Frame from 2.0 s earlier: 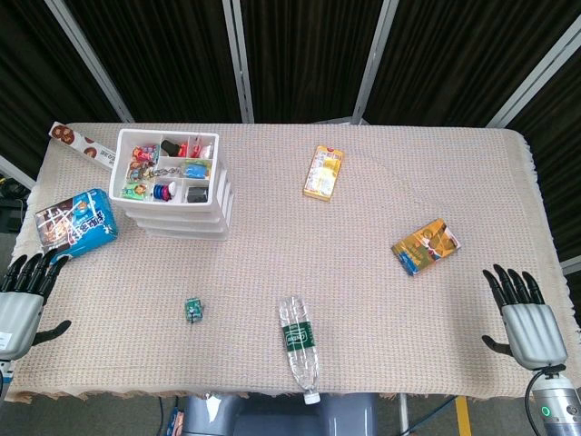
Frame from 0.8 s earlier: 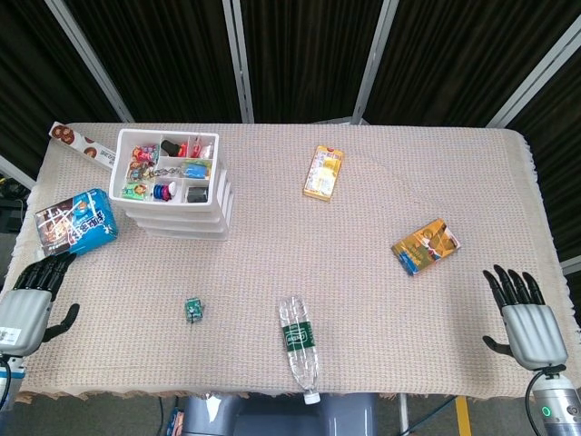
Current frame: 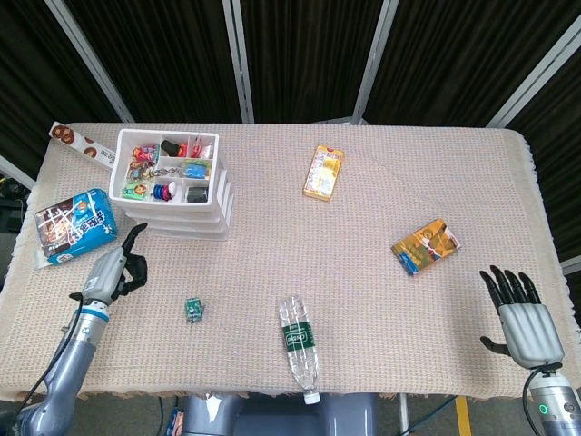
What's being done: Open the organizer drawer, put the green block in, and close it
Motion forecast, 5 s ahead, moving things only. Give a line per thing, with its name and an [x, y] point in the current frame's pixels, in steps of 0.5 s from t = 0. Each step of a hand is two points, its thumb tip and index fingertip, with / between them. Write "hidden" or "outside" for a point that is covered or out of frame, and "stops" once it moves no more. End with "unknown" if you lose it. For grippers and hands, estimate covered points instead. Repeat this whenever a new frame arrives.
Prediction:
clear plastic drawer: [172, 185] [172, 185] [174, 183] [174, 184] [174, 184] [175, 185] [175, 191] [173, 196] [173, 196] [173, 198] [173, 203]
left robot hand: [143, 271]/[146, 224] [175, 266]/[179, 222] [184, 260]/[188, 217] [182, 259]/[185, 218] [181, 256]/[183, 215] [186, 255]/[189, 217] [182, 256]/[191, 230] [171, 263]/[184, 238] [156, 261]/[167, 218] [143, 254]/[154, 217] [144, 255]/[155, 234]

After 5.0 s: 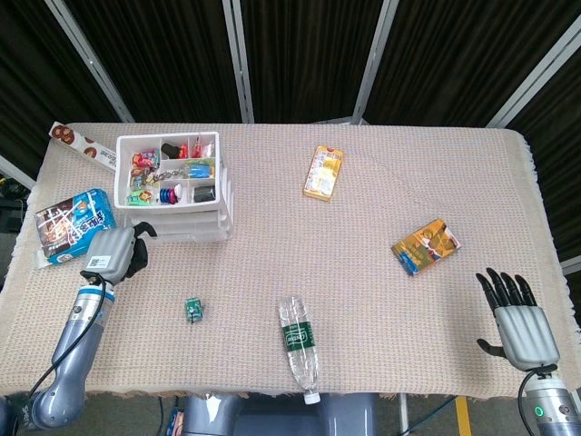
small green block: [193, 310] [193, 310] [193, 310] [193, 310] [193, 310] [193, 310] [193, 310] [195, 309] [200, 310] [209, 285] [184, 245]
clear plastic drawer: [173, 203] [173, 224] stops
left robot hand: [144, 255]/[155, 235] [142, 277]/[154, 258] [146, 277]/[154, 241] [150, 313]/[162, 252] [151, 343]/[176, 297] [158, 333]/[184, 291] [184, 320]/[204, 289] [193, 317]/[209, 292] [197, 318]/[213, 293] [203, 295]/[218, 271] [178, 254]/[191, 227]

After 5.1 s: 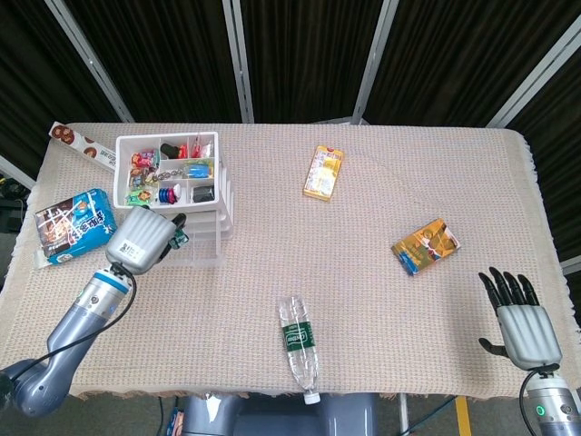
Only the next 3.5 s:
clear plastic drawer: [172, 228] [172, 228] [172, 228] [172, 228] [172, 228] [173, 219] [173, 197] [172, 187]
left robot hand: [172, 245]/[183, 217] [162, 253]/[176, 213] [163, 253]/[179, 210] [173, 286]/[196, 265] [175, 317]/[197, 296] [168, 293]/[189, 271] [164, 265]/[182, 243] [160, 252]/[173, 229]

